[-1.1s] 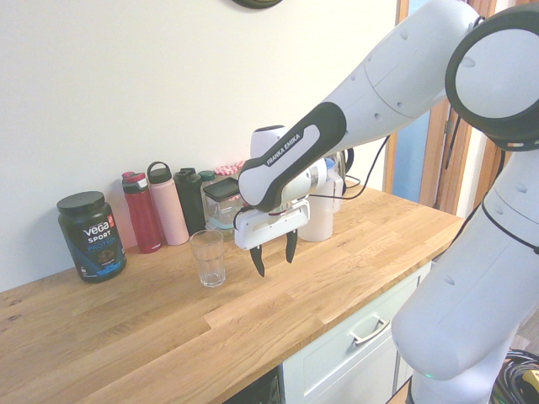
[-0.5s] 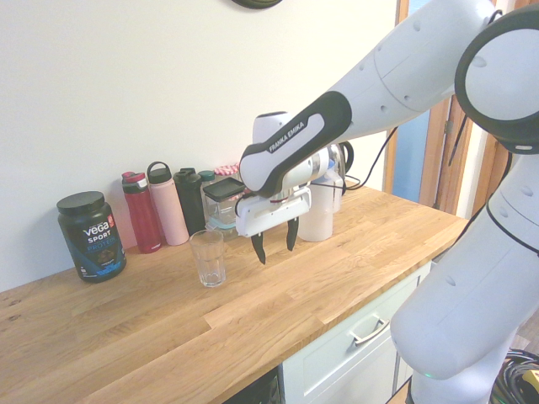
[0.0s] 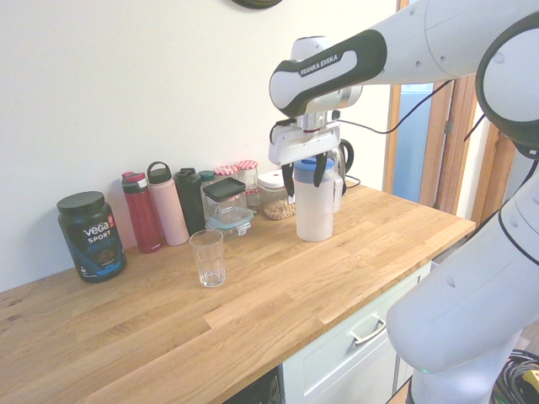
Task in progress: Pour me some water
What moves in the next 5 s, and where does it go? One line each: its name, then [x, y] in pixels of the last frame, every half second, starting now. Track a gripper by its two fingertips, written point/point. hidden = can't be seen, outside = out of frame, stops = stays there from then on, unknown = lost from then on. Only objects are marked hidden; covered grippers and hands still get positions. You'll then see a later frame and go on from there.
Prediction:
translucent pitcher with blue lid: [316, 199] [316, 199] [316, 199] [316, 199] [316, 199] [315, 199] [298, 198] [277, 196] [256, 194] [254, 210] [256, 219]
robot gripper: [291, 196]/[317, 187] [304, 193]/[329, 184] [317, 190]/[341, 182] [323, 188]/[343, 181] [326, 188]/[341, 183] [327, 189]/[339, 184] [314, 183]/[322, 179] [296, 177]/[300, 171] [279, 170]/[279, 164] [272, 181]/[270, 175] [269, 190]/[267, 184]

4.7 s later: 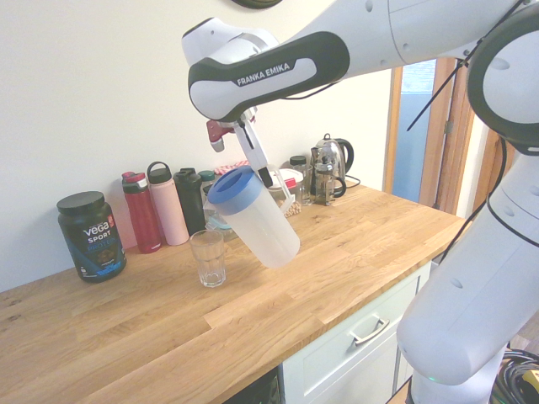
translucent pitcher with blue lid: [254, 215] [257, 222] [257, 224] [257, 222] [259, 207] [265, 189] [292, 188] [306, 190] [313, 194] [316, 198] [315, 200]
robot gripper: [269, 186]/[268, 180] [269, 194]/[266, 188] [264, 197]/[262, 191] [264, 195]/[261, 189] [270, 181]/[269, 175] [280, 165]/[282, 159] [313, 171]/[318, 166] [324, 177]/[334, 173] [329, 182]/[339, 178] [330, 186]/[341, 182] [328, 189]/[339, 185]

